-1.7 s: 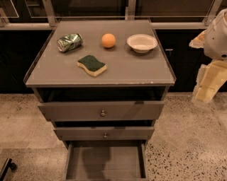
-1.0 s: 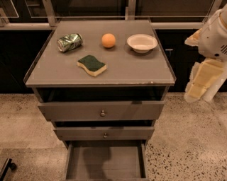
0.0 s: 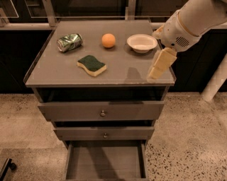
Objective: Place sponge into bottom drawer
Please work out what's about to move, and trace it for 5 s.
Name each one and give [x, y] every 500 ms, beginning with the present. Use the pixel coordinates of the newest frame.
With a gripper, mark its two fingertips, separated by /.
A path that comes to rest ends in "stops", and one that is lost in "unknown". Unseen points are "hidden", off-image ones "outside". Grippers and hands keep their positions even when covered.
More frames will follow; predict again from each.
green and yellow sponge: [92, 65] [92, 65] [92, 65] [92, 65] [92, 65] [91, 66] [89, 68] [87, 69] [88, 70] [91, 68] [96, 79]
robot gripper: [150, 81]/[153, 35] [134, 83]/[139, 40] [118, 86]/[126, 46] [103, 87]/[109, 51] [95, 86]/[99, 53] [90, 84]/[93, 56] [89, 81]/[91, 59] [89, 80]/[89, 62] [90, 81]/[90, 62] [92, 80]/[93, 59] [94, 93]/[100, 67]

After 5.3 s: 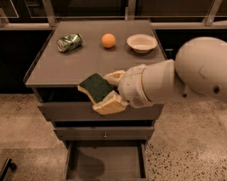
green and yellow sponge: [99, 92] [119, 107] [141, 114] [143, 122] [145, 130] [148, 145] [147, 154] [145, 155] [139, 159] [134, 162] [131, 164]
robot gripper: [96, 109]/[104, 77] [113, 122]/[125, 96] [134, 125]/[147, 105] [136, 132]/[150, 115] [138, 140]/[153, 124] [141, 154]/[154, 142] [141, 161]/[153, 152] [139, 162]/[151, 154] [134, 165]/[144, 157] [129, 167]/[138, 160] [127, 168]/[135, 161]

